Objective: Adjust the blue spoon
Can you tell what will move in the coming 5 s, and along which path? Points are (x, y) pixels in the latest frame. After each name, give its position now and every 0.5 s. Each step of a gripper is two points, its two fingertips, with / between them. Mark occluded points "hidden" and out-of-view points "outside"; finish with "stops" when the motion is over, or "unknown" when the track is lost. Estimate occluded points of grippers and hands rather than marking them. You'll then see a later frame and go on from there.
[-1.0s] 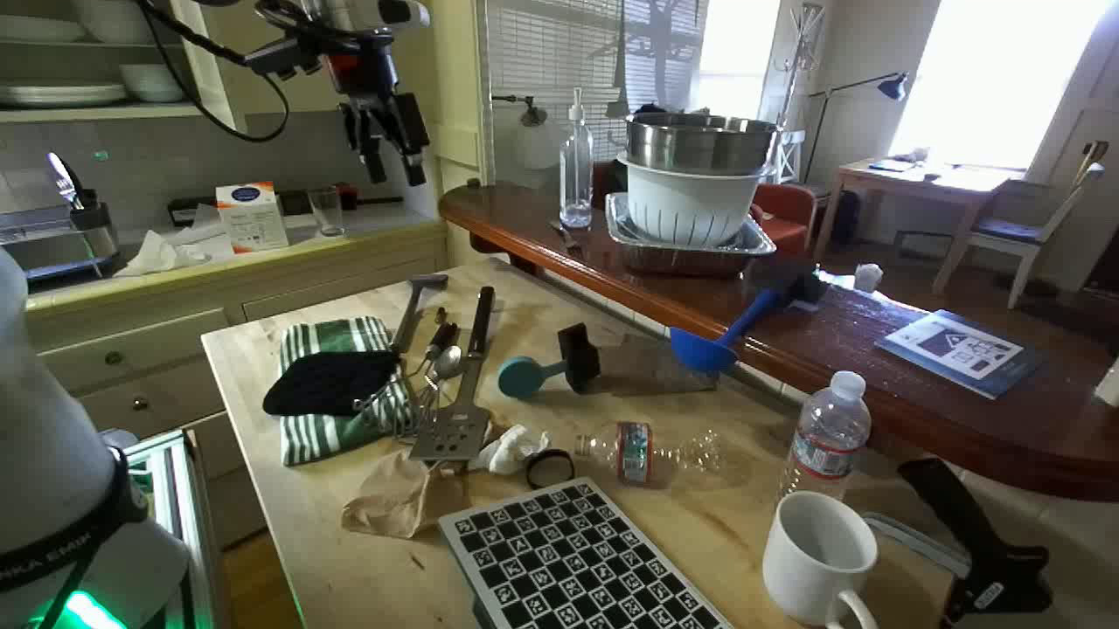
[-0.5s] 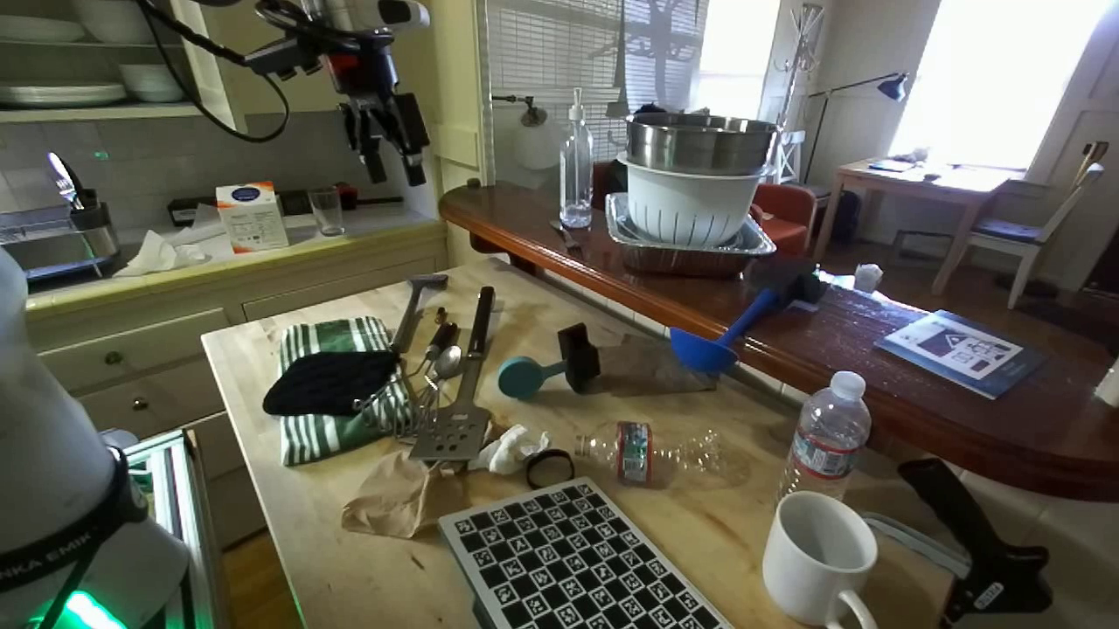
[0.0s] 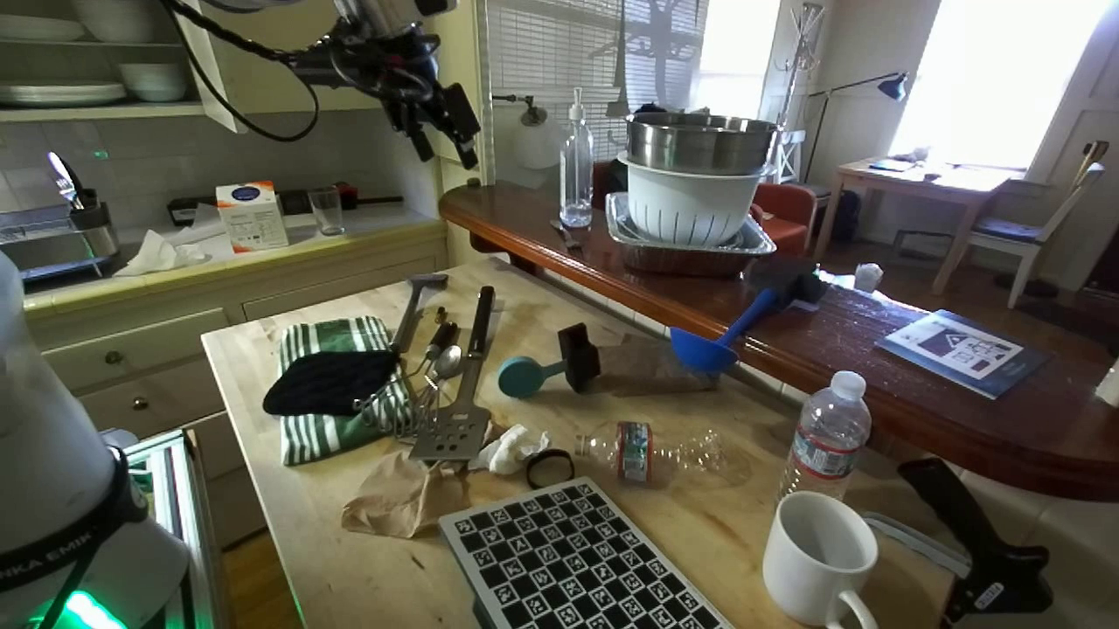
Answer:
gripper: (472, 167)/(431, 162) (504, 241)/(455, 218) (505, 257)/(455, 230) (534, 267)/(491, 230) (563, 292)/(536, 262) (570, 304)/(563, 295) (571, 321)/(570, 320) (580, 329)/(580, 329) (586, 320)/(586, 319) (578, 325)/(578, 324) (569, 341)/(569, 341)

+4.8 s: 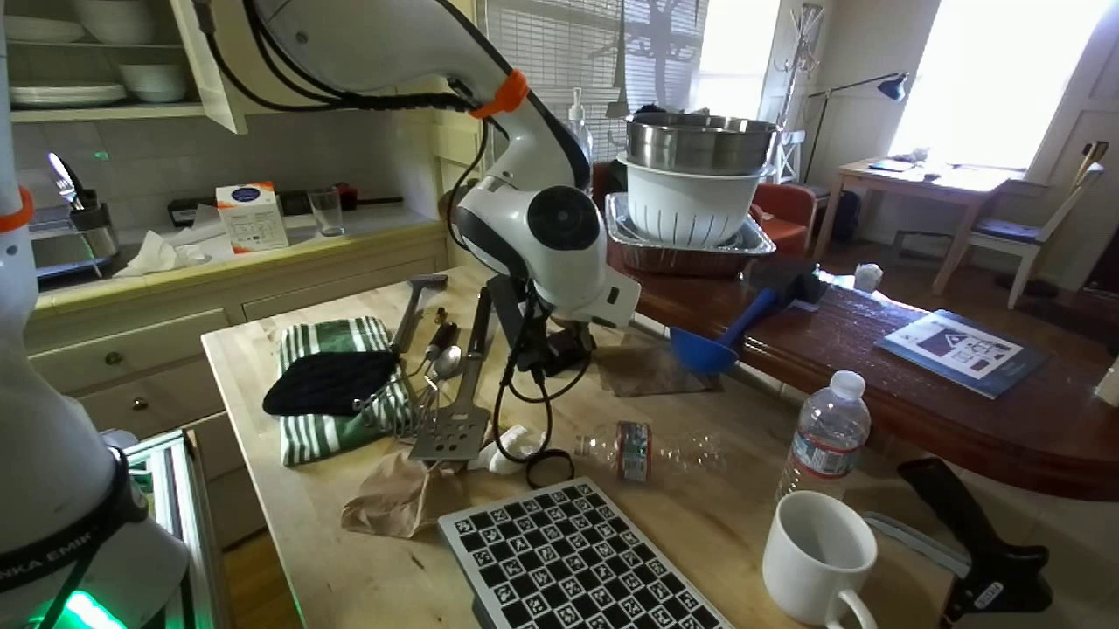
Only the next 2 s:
gripper: (573, 335)/(573, 334) (552, 360)/(549, 351) (553, 366)/(533, 339) (595, 272)/(557, 261) (566, 238)/(528, 226)

